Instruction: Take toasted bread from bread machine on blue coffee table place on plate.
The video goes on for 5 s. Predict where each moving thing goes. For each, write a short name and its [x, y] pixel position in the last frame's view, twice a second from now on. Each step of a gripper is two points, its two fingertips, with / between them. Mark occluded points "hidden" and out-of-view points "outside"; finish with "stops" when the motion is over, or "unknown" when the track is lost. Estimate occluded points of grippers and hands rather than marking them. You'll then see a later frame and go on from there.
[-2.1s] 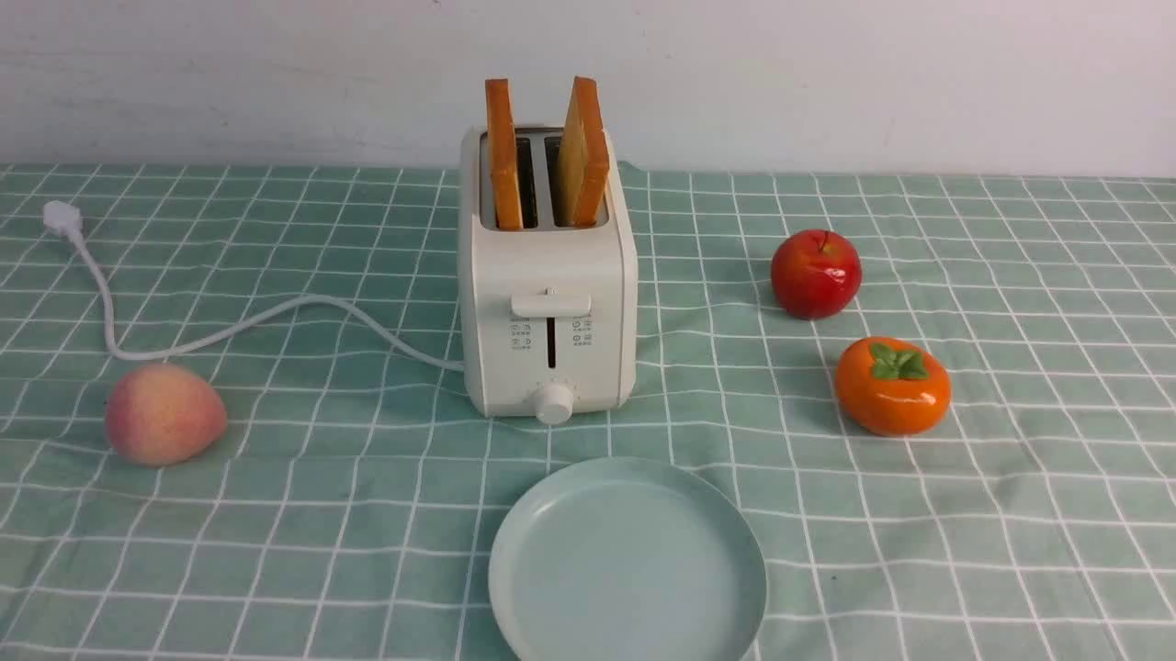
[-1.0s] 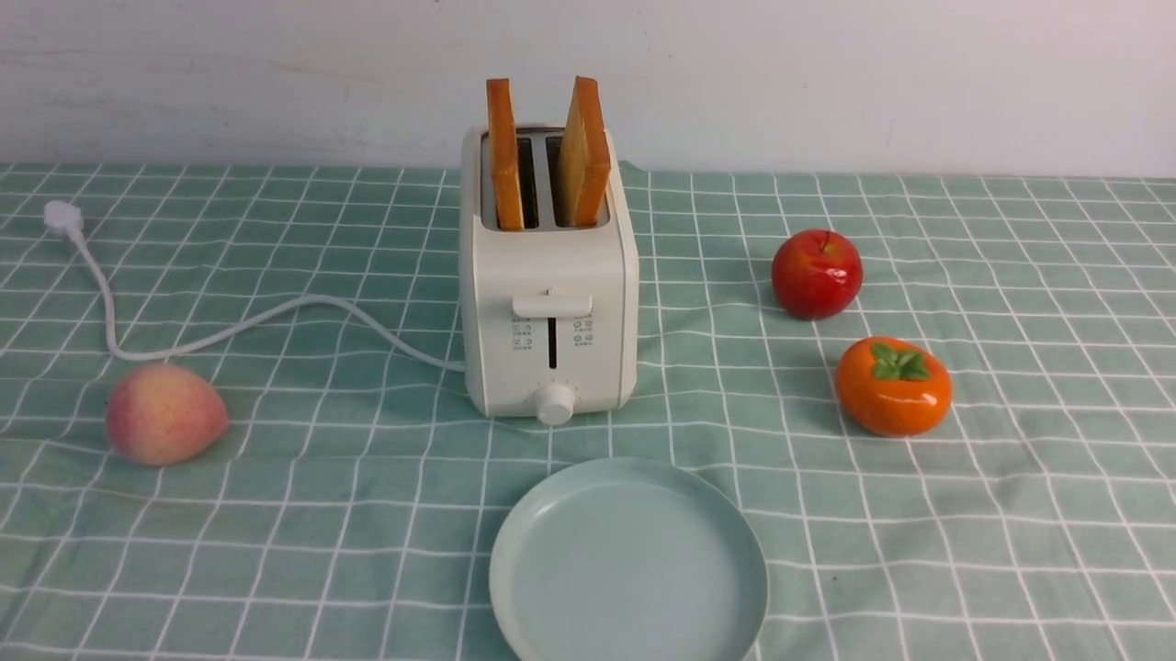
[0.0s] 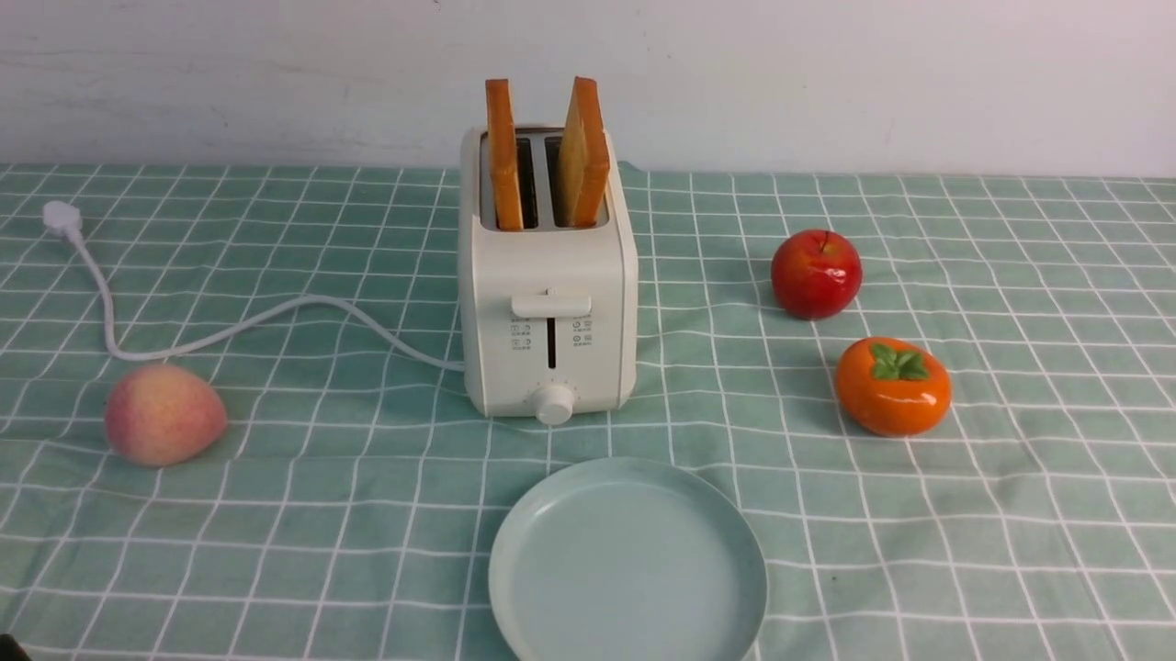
toast slice: [582, 162] [582, 162] [582, 162] [582, 162] [582, 162] [582, 161] [577, 141] [617, 124] [845, 404] [552, 533] [546, 548]
robot's left gripper: outside outside/[10, 656] outside outside [14, 472]/[54, 448] [131, 533]/[168, 519] [144, 587]/[183, 574] [144, 588]/[183, 574] [157, 525]/[195, 509] [208, 534]/[244, 514] [162, 472]/[232, 440]
robot's right gripper: outside outside outside outside [990, 311]/[1029, 323] [620, 106]/[679, 114] [559, 184]/[592, 181] outside [863, 358]/[881, 359] [589, 480]/[603, 488] [661, 489]/[720, 498]

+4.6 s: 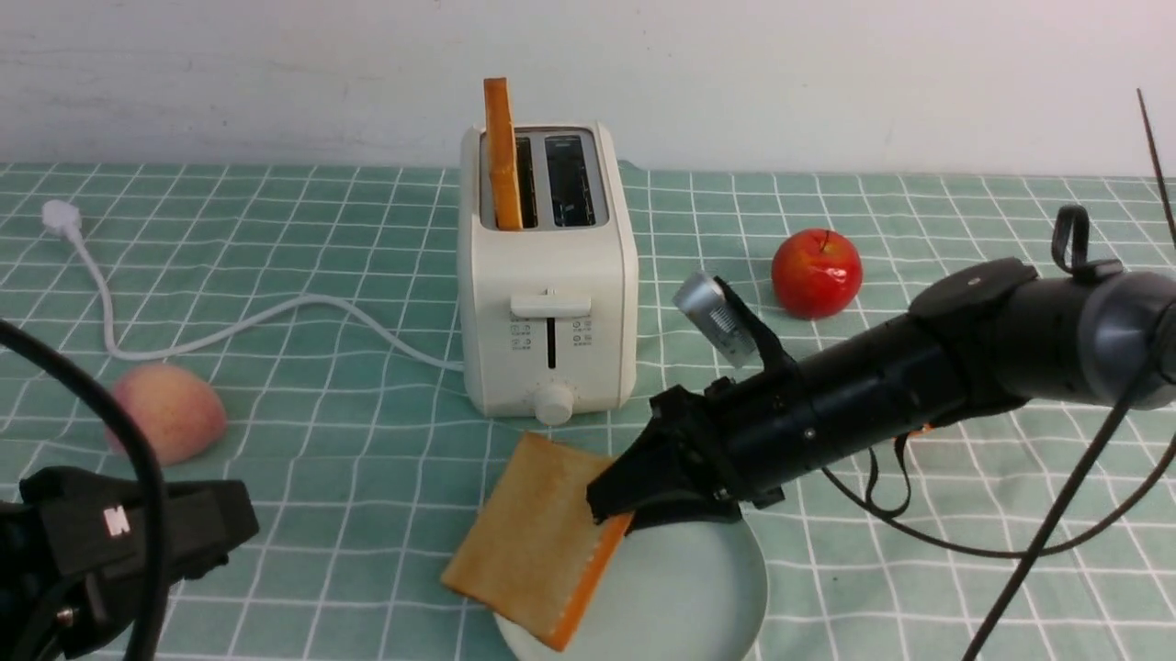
toast slice: [538, 540] [548, 550] [557, 561] stops
toast slice: [502, 162] [502, 162] [502, 162] [499, 158] [479, 124] [450, 68] [568, 326] [625, 500] [598, 532] [590, 540] [590, 540]
robot's left gripper: [206, 529]/[243, 508] [172, 472]/[257, 440] [375, 213]/[468, 191] [453, 167]/[536, 148] [494, 155]/[509, 152] outside [524, 363]/[541, 358] [586, 485]/[608, 476] [493, 460]/[585, 430] [422, 488]/[471, 483] outside
robot's right gripper: [587, 502]/[610, 514] [715, 449]/[780, 457] [800, 385]/[855, 366] [826, 428]/[879, 404] [825, 423]/[878, 399] [823, 422]/[876, 398] [817, 419]/[871, 399] [818, 424]/[872, 403] [846, 394]/[879, 382] [1124, 354]/[1124, 354] outside

